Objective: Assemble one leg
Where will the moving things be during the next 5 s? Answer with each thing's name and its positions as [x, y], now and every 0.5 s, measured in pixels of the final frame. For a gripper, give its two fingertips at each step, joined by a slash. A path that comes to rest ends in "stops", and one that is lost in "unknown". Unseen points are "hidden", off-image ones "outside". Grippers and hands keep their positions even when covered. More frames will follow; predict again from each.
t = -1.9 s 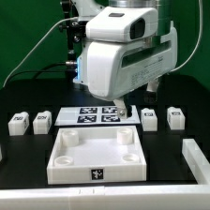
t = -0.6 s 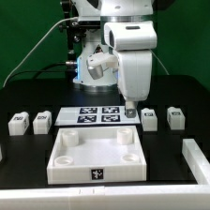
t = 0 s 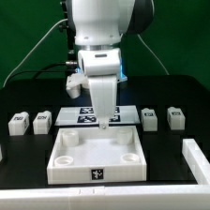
white square tabletop: [97, 156] [97, 156] [98, 154] [100, 155] [121, 160] [145, 165] [149, 165] stops
robot gripper: [104, 131]/[104, 115] [95, 142]/[96, 126] [95, 139]/[96, 132] [96, 138]/[96, 135] [115, 144]/[114, 141] [136, 150]/[135, 146] [139, 150]/[139, 146] [139, 154]/[137, 142] [138, 158]/[135, 139] [139, 147]/[141, 128] [144, 133]/[160, 118]

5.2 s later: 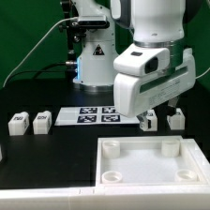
white table leg with tags: [176, 118] [176, 118] [176, 118] [176, 118] [176, 118] [176, 118] [176, 118] [177, 118] [177, 118] [177, 105] [175, 88]
robot gripper: [147, 129]/[171, 116] [152, 123]/[180, 114] [157, 116]/[189, 111] [161, 112]/[195, 111] [159, 116]/[192, 115] [160, 119]/[193, 118] [162, 122]/[192, 121] [170, 121]/[184, 120] [170, 121]/[184, 120] [170, 107]/[185, 106] [167, 84]/[183, 82]

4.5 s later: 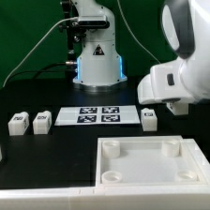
white table leg with tags: [177, 105] [175, 88] [173, 76] [175, 83] [181, 94] [185, 103] [185, 123] [185, 141] [186, 148] [186, 152] [186, 152]
robot gripper: [170, 107]/[185, 106] [167, 84]/[183, 82] [164, 67]/[182, 64] [165, 70]/[184, 66] [168, 79]/[190, 74] [171, 89]/[193, 82] [170, 108]/[192, 102] [170, 125]/[192, 119] [172, 132]/[194, 126] [172, 136]/[194, 130] [173, 136]/[195, 131]

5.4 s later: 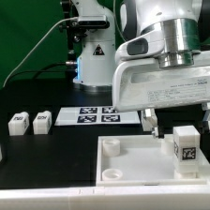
robot gripper: [163, 138]/[202, 130] [161, 138]/[204, 130] [157, 127]/[201, 123] [156, 134]/[208, 131] [164, 137]/[203, 135] [172, 137]/[195, 137] [173, 134]/[194, 141] [180, 132]/[195, 146] [176, 133]/[203, 151] [164, 141]/[208, 149] [169, 143]/[205, 146]

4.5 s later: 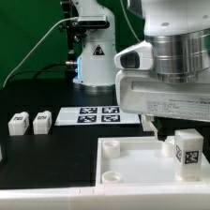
robot gripper: [164, 141]/[208, 149] [169, 143]/[205, 146] [175, 146]/[201, 144] [173, 146]/[197, 145] [172, 145]/[196, 147] [164, 144]/[204, 149] [163, 144]/[205, 150] [170, 145]/[196, 148] [173, 143]/[193, 150] [179, 141]/[190, 154] [182, 141]/[195, 157]

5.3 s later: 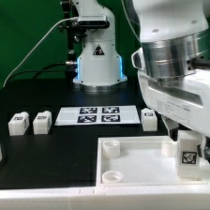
white table leg with tags: [189, 156] [189, 156] [189, 156] [188, 156] [187, 157] [188, 157] [188, 157] [188, 157] [189, 157] [185, 157] [185, 157]
robot gripper: [175, 141]/[202, 157] [174, 143]/[205, 151] [174, 145]/[206, 147] [179, 143]/[197, 152] [183, 144]/[194, 160] [181, 141]/[203, 163] [173, 146]/[208, 155] [175, 150]/[206, 151] [178, 145]/[202, 156] [181, 145]/[198, 161] [179, 142]/[204, 166]

